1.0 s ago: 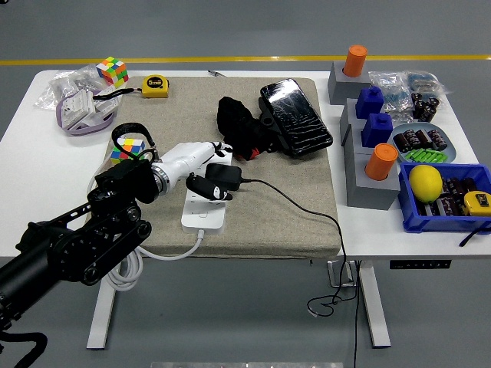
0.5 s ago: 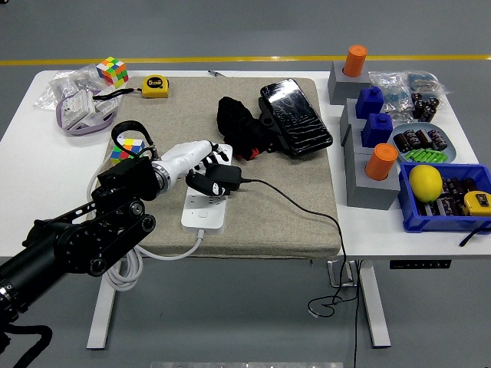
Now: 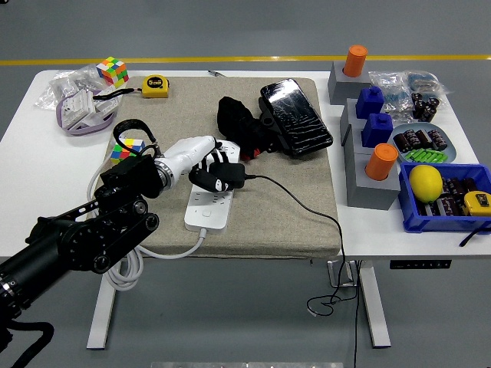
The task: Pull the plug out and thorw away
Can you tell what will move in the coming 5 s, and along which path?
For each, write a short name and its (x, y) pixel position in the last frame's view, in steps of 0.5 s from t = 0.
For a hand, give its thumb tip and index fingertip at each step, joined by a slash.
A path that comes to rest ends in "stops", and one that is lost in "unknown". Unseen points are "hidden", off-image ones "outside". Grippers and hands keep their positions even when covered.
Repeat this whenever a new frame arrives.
black power adapter plug: (227, 175) (233, 167) (213, 165) (270, 179) (279, 188) (299, 205) stops
white and black robot hand: (232, 187)/(226, 163) (236, 181)/(234, 156) (219, 177)/(213, 152) (272, 193)/(272, 166) (279, 200)/(283, 172) (285, 198)/(285, 143) (250, 200)/(244, 143) (194, 235)/(201, 205) (195, 236)/(208, 206) (195, 237)/(210, 208) (197, 204)/(210, 171)

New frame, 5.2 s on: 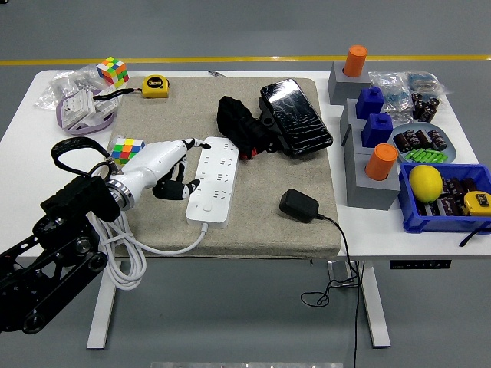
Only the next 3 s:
white and black robot hand: (199, 182)/(210, 146) (189, 163)/(175, 117) (189, 154)/(165, 105) (188, 150)/(163, 105) (189, 152)/(164, 106) stops

